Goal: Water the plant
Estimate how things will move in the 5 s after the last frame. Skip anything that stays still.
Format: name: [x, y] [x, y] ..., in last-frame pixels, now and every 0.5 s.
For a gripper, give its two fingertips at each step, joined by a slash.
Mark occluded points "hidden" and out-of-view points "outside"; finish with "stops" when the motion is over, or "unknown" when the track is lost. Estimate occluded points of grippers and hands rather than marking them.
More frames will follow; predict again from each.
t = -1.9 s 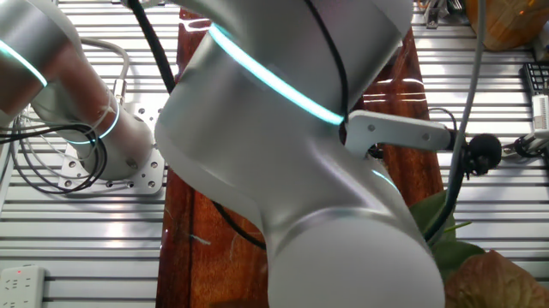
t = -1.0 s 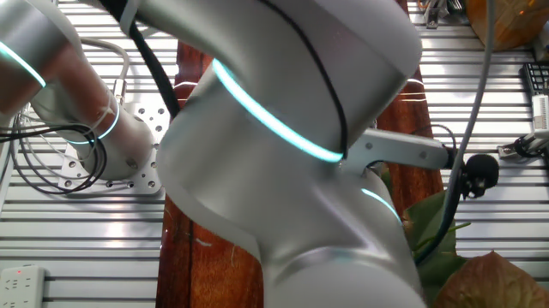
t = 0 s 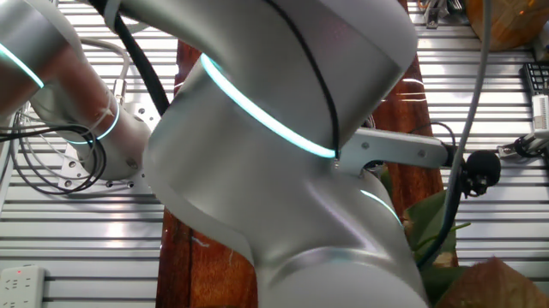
black robot gripper: [328, 240]/[353, 248] [331, 255]/[357, 264] [331, 264]/[357, 272] [331, 269]/[357, 277] [331, 269]/[357, 278] [331, 270]/[357, 279] [329, 240]/[355, 248] [331, 209]/[357, 217] [335, 176]/[360, 187] [334, 155]/[359, 165] [333, 134]/[358, 144]

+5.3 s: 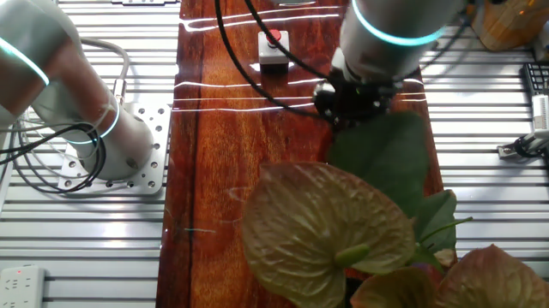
dark red glossy bottle: [345, 137] [341, 126] [337, 115] [338, 117] [340, 119] stops
black robot gripper: [333, 121]/[357, 132] [330, 109]/[354, 119] [327, 97]/[352, 107] [327, 100]/[352, 111] [326, 103]/[352, 115] [326, 107]/[353, 120] [319, 92]/[360, 112] [315, 77]/[365, 102] [323, 69]/[359, 101] [331, 68]/[353, 101] [332, 75]/[351, 96]

